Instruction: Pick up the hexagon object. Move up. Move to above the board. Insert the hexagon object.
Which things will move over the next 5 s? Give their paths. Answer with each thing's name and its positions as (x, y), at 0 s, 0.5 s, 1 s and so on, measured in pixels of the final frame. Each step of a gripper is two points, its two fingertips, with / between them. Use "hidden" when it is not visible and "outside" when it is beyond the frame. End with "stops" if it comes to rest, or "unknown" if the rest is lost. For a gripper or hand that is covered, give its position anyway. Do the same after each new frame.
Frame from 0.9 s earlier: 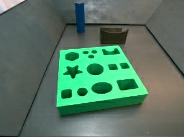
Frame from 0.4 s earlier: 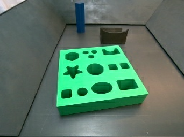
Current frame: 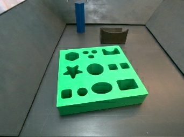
blue hexagonal prism: (80, 17) (80, 17) (80, 17) (79, 17) (79, 17) (79, 12) (80, 7) (82, 3) hidden hidden (83, 1)
gripper: (87, 2)/(70, 2) (87, 6)/(71, 6) (85, 11)/(75, 11) (83, 11)/(76, 11) (83, 10)/(76, 10) (83, 3)/(75, 3) outside outside outside outside outside

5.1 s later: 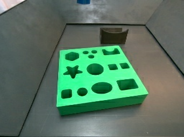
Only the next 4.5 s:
blue hexagonal prism: (83, 1) (86, 5) (88, 8) (85, 8) (78, 12) (75, 20) (68, 28) (69, 33) (69, 35) (73, 42)
green board with shaped holes: (98, 78) (98, 78) (98, 78) (98, 78) (98, 78) (98, 78) (98, 78) (98, 78) (98, 78) (102, 81)
gripper: outside outside outside outside outside (83, 3)/(69, 3) (75, 19)/(62, 19) (76, 24)/(63, 24) (76, 26)/(63, 27) (80, 36)/(67, 37)

